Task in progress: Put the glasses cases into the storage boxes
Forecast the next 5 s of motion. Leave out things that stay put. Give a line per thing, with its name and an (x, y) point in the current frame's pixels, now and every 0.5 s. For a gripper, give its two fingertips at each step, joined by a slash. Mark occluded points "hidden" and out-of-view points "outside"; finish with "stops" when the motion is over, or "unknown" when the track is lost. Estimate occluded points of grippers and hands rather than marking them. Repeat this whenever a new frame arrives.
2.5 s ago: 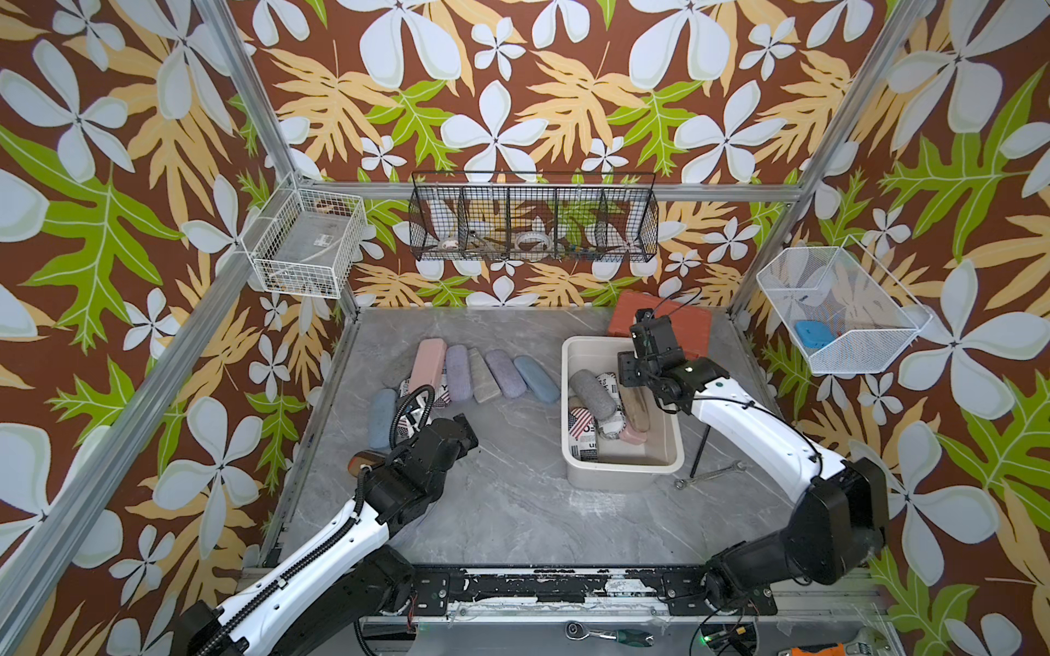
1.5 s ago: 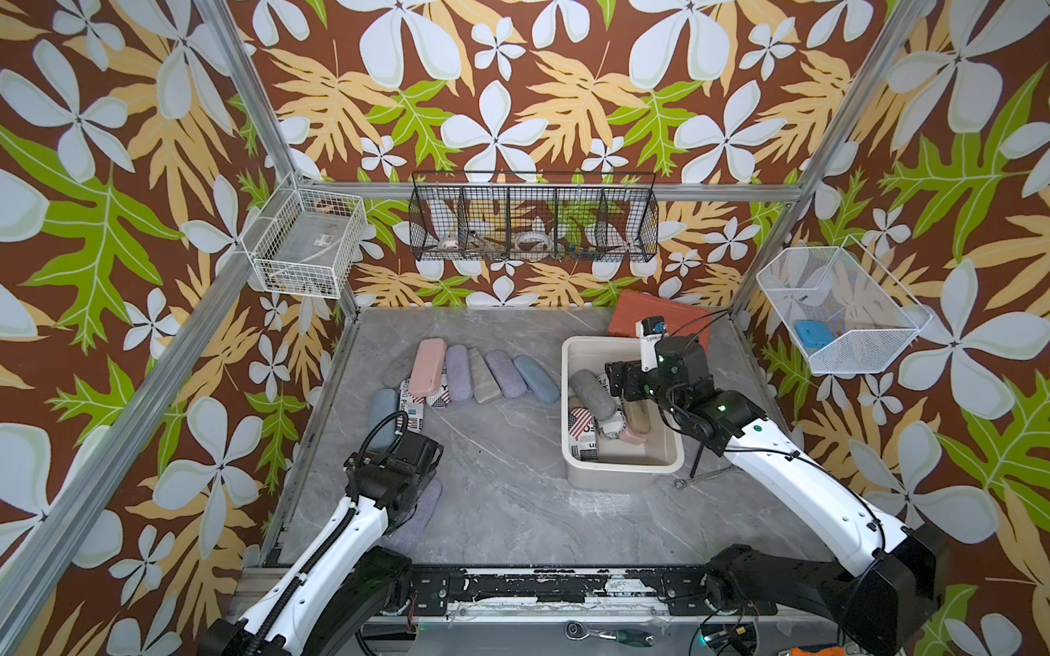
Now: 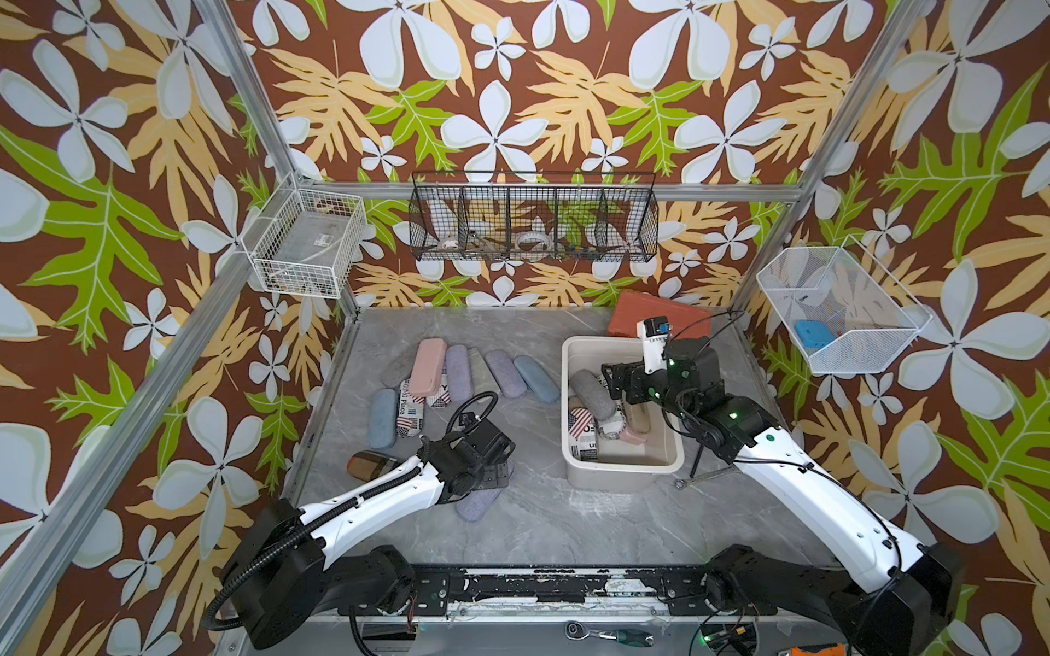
lavender fabric glasses case: (482, 494) (485, 496) hidden hidden hidden hidden (543, 398) (547, 388) (568, 363) (596, 403) (586, 430)
robot's left gripper: (456, 475)/(500, 471) (468, 487)/(508, 493) (468, 502)/(502, 505) (472, 501)/(503, 505) (479, 501)/(506, 504) (504, 467)/(532, 470) (532, 414)/(560, 419) (530, 413)/(562, 419) (474, 403)/(518, 405) (443, 411)/(488, 405) (445, 418)/(489, 408)
robot's right gripper: (603, 367)/(641, 361) (605, 371)/(642, 365) (606, 373)/(638, 368) (606, 376)/(633, 371) (604, 378)/(631, 374) (595, 373)/(619, 371) (543, 370)/(564, 368) (534, 372)/(542, 371) (550, 338)/(558, 338) (594, 373)/(602, 374) (577, 409)/(586, 410)

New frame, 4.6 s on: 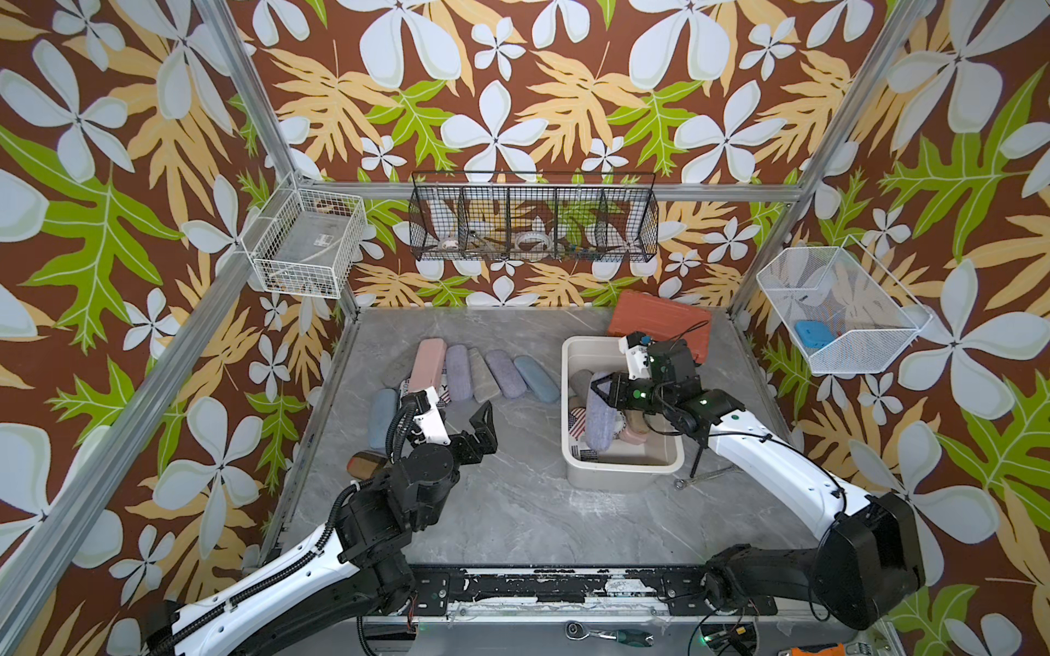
lavender fabric glasses case: (602, 415) (585, 430) stops
brown plaid glasses case: (381, 467) (381, 467) (381, 467) (381, 467) hidden hidden hidden hidden hidden (427, 434) (482, 420)
robot's left gripper: (445, 411)/(490, 404) (444, 418)/(487, 408) (437, 422)/(480, 408) (422, 430)/(460, 410) (390, 474)/(414, 433) (389, 495)/(411, 454) (386, 502)/(405, 468) (379, 503)/(395, 476) (395, 489)/(411, 465) (429, 455)/(449, 438) (482, 443)/(505, 439)
robot's right gripper: (592, 386)/(600, 387) (577, 410)/(586, 412) (584, 392)/(605, 393) (601, 390)/(624, 389) (597, 394)/(626, 389) (599, 395)/(628, 389) (599, 397)/(628, 390) (599, 395)/(626, 389) (597, 391)/(623, 386) (581, 382)/(604, 378) (547, 378)/(569, 374)

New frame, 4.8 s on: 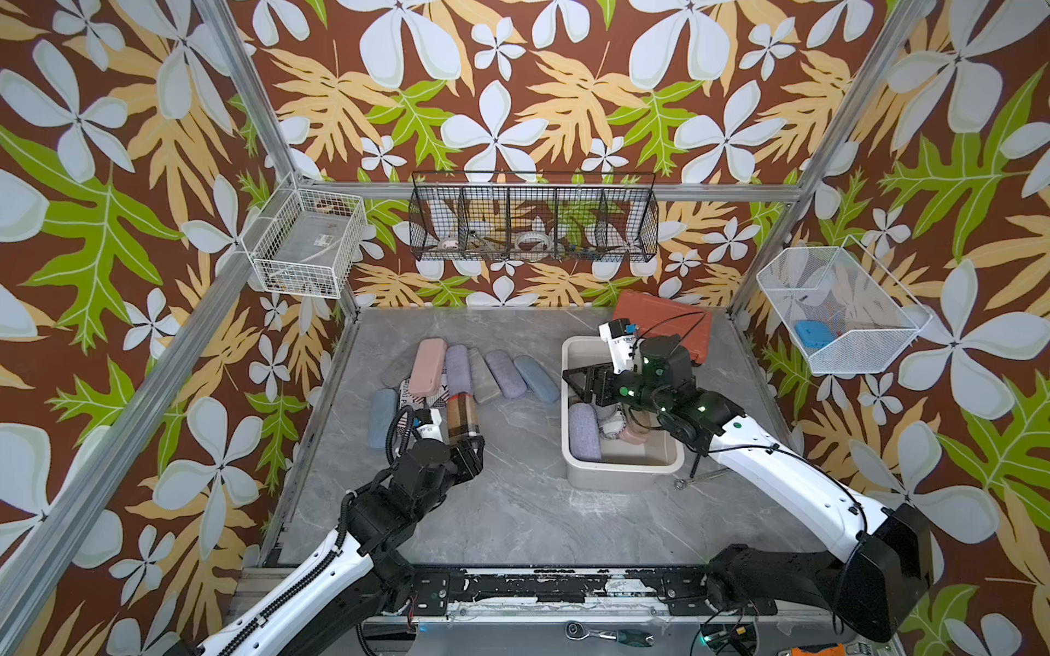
brown plaid glasses case: (464, 426) (509, 412) (512, 405) (536, 383) (586, 401) (608, 429) stops
robot's left gripper: (459, 448)/(482, 440) (502, 428)/(526, 428) (509, 421)/(533, 422) (484, 415)/(519, 418) (418, 438)/(454, 419) (418, 434)/(457, 414) (392, 435)/(429, 408) (361, 432)/(391, 402) (366, 415)/(404, 400) (368, 421)/(400, 412) (374, 427)/(394, 419)
robot's right gripper: (563, 375)/(586, 371) (531, 379)/(555, 375) (509, 380)/(518, 380) (515, 364)/(522, 363) (596, 369)/(606, 369) (596, 416)/(613, 414) (611, 390)/(637, 387) (598, 388)/(622, 385) stops

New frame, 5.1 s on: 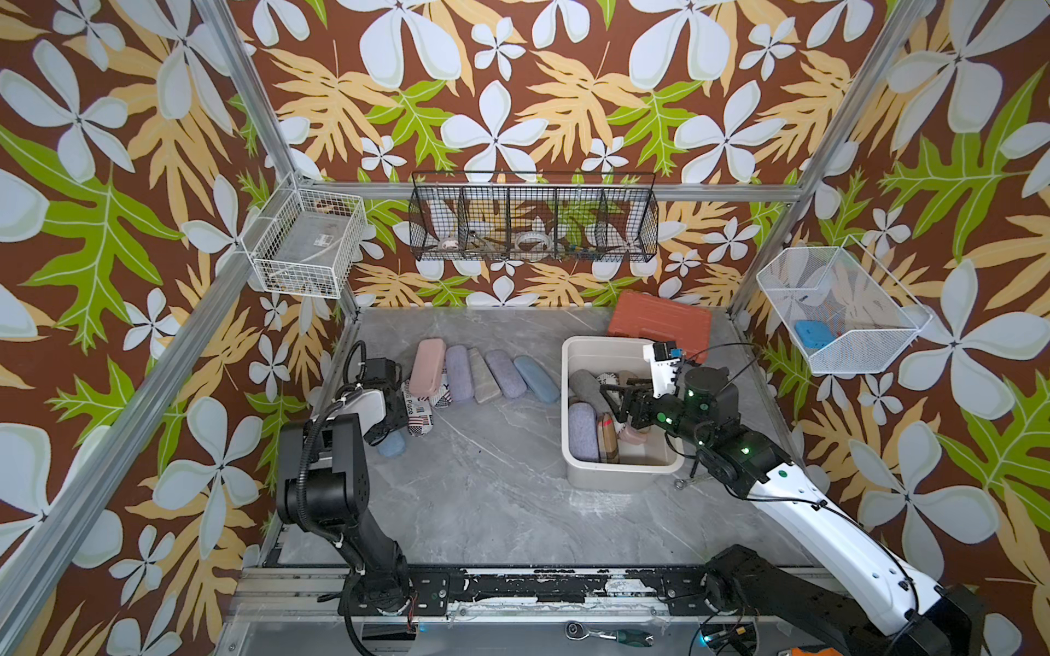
blue fabric glasses case: (384, 426) (410, 432) (470, 425) (494, 420) (506, 415) (525, 405) (574, 372) (606, 385) (627, 428) (630, 436) (630, 436)
robot's left gripper: (375, 432)/(395, 423) (390, 436)/(413, 421) (461, 420)/(481, 416) (510, 413)/(532, 418) (507, 409)/(531, 414) (496, 406)/(534, 413) (445, 423)/(481, 418) (432, 435)/(470, 422) (432, 429)/(472, 415) (419, 435)/(459, 415) (395, 430)/(432, 404)
robot's right gripper: (601, 388)/(626, 383) (597, 390)/(620, 384) (570, 390)/(592, 385) (524, 388)/(547, 381) (510, 390)/(522, 387) (509, 386)/(517, 384) (548, 341)/(557, 339) (626, 357)/(637, 356) (633, 413)/(645, 412) (620, 397)/(647, 395) (600, 393)/(625, 393)

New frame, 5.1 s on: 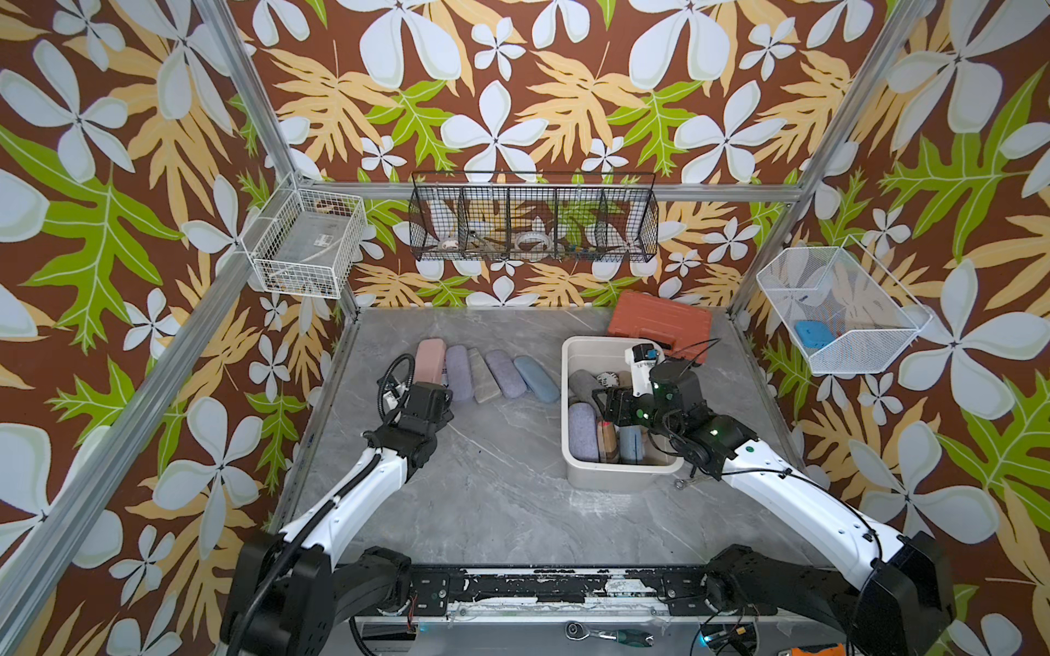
pink glasses case: (427, 367) (427, 367) (430, 366) (430, 361) (437, 360) (475, 381) (506, 394) (511, 389) (515, 384) (563, 380) (590, 381)
robot's left gripper: (397, 426)/(433, 402) (406, 368)/(445, 358) (414, 377)/(449, 373) (416, 381)/(443, 378) (422, 366)/(450, 362) (471, 408)/(499, 408) (498, 413)/(523, 416) (497, 418)/(522, 421) (482, 411)/(515, 414) (457, 424)/(490, 421) (459, 427)/(493, 422)
robot's right gripper: (594, 393)/(619, 391) (593, 388)/(621, 385) (595, 394)/(623, 391) (595, 394)/(621, 391) (598, 389)/(624, 386) (591, 376)/(614, 376) (526, 381)/(548, 376) (502, 384)/(512, 381) (501, 379)/(510, 377) (574, 340)/(583, 340) (587, 361)/(596, 363)

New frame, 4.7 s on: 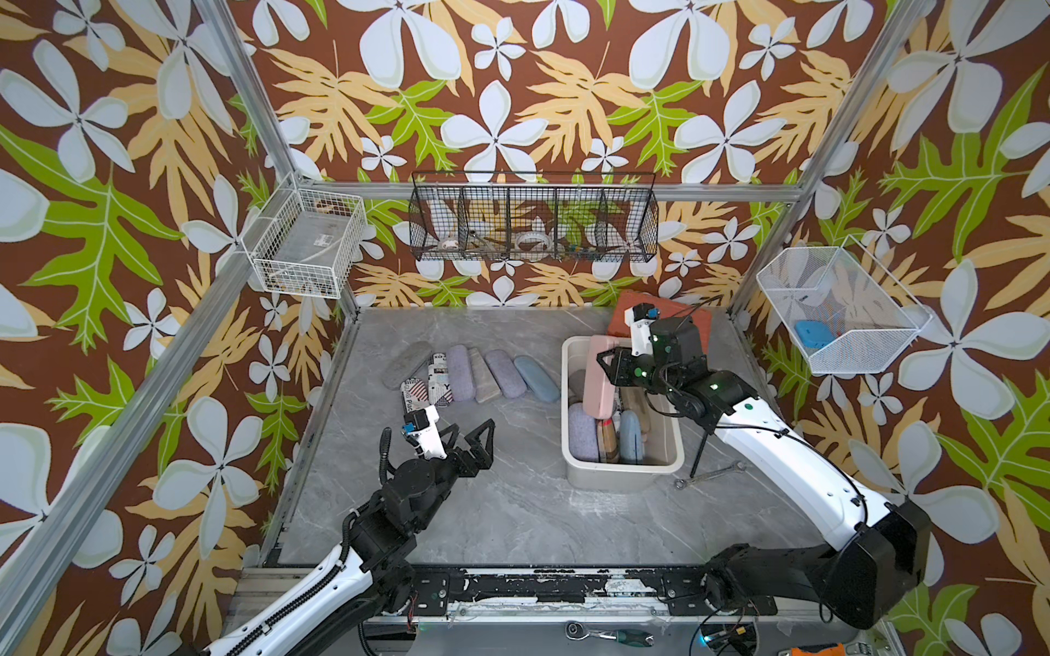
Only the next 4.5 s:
pink glasses case: (599, 379) (582, 382) stops
flag and newsprint glasses case: (417, 407) (417, 407) (417, 407) (417, 407) (417, 407) hidden hidden hidden (471, 420) (506, 401)
robot's left gripper: (458, 426)/(492, 422) (458, 429)/(492, 423) (466, 424)/(502, 419) (459, 419)/(497, 410) (414, 417)/(452, 395) (402, 429)/(435, 412) (407, 426)/(430, 414) (426, 450)/(449, 437) (459, 442)/(479, 433) (491, 426)/(509, 423)
robot's right gripper: (597, 357)/(607, 357) (579, 362)/(590, 364) (585, 362)/(600, 365) (579, 387)/(596, 388) (591, 379)/(612, 378) (597, 388)/(623, 385) (602, 387)/(627, 384) (601, 387)/(625, 384) (587, 388)/(609, 385) (566, 389)/(588, 387)

